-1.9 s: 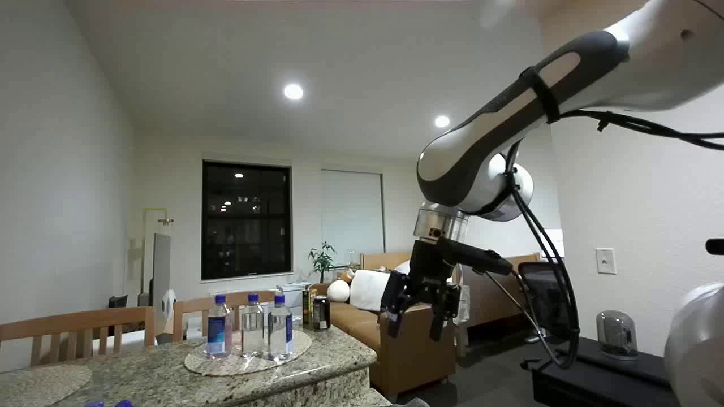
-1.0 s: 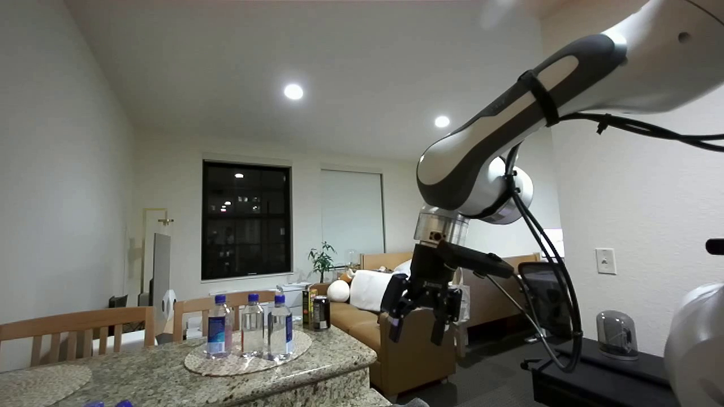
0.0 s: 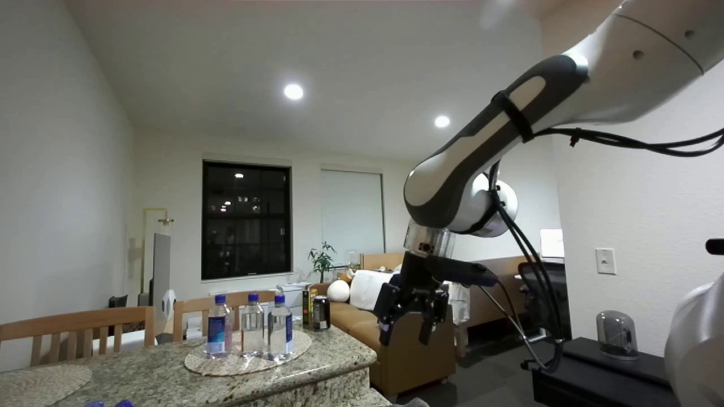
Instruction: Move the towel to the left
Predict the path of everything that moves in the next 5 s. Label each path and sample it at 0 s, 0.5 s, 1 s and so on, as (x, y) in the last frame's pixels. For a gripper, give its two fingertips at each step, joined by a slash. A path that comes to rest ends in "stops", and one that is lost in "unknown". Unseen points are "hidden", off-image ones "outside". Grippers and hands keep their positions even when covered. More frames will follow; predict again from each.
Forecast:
gripper: (422, 343)/(385, 344) (410, 345)/(375, 349) (403, 340)/(370, 345) (409, 336)/(378, 343) (420, 335)/(390, 342) (431, 344)/(401, 351) (433, 356)/(404, 365) (436, 375)/(406, 385) (435, 398)/outside outside outside

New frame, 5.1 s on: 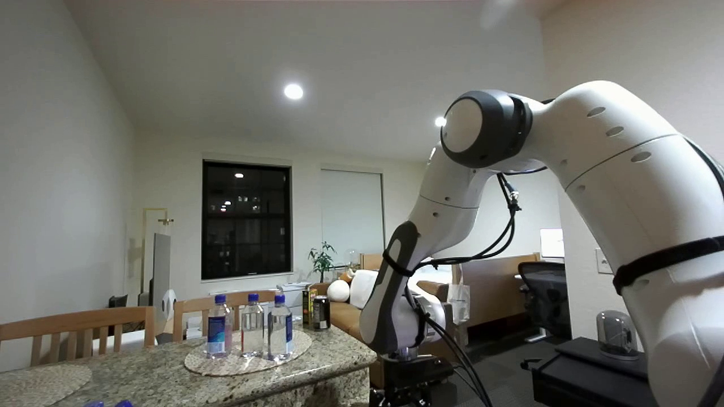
grey towel: hidden hidden hidden hidden hidden hidden hidden hidden (381, 401) (363, 397) (340, 397)
gripper: outside outside outside outside outside outside outside outside (382, 406)/outside (365, 395)/(356, 396) (341, 396)/(332, 398)

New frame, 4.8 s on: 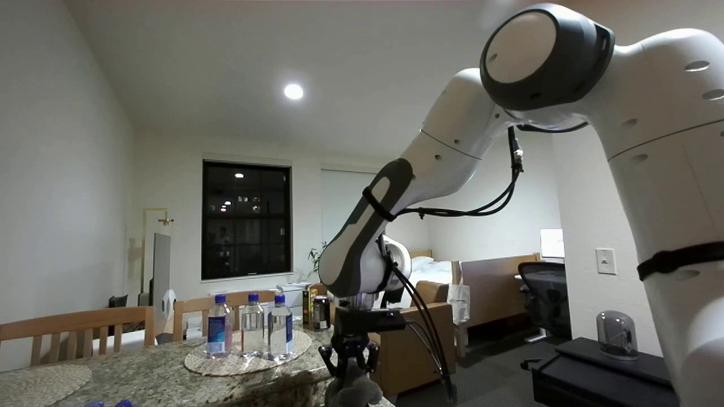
grey towel: (353, 395) (321, 400) (294, 405) hidden hidden hidden hidden hidden hidden hidden hidden
gripper: (351, 392)/(342, 393) outside outside outside outside outside outside outside outside outside outside

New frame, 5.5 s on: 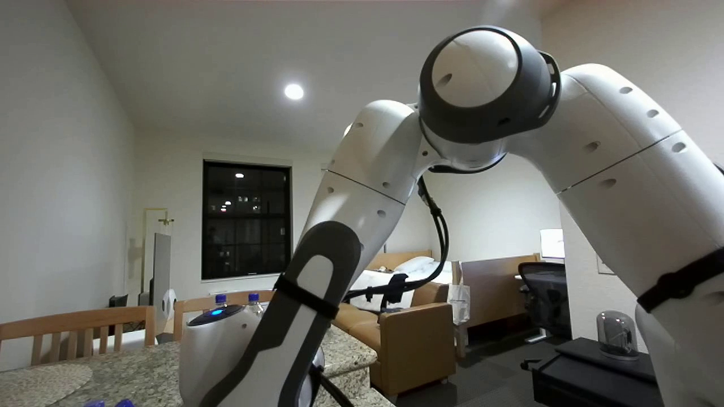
gripper: outside outside outside outside outside outside outside (295, 404)/outside (316, 395)/outside (332, 387)/(288, 404) (342, 382)/(299, 398)

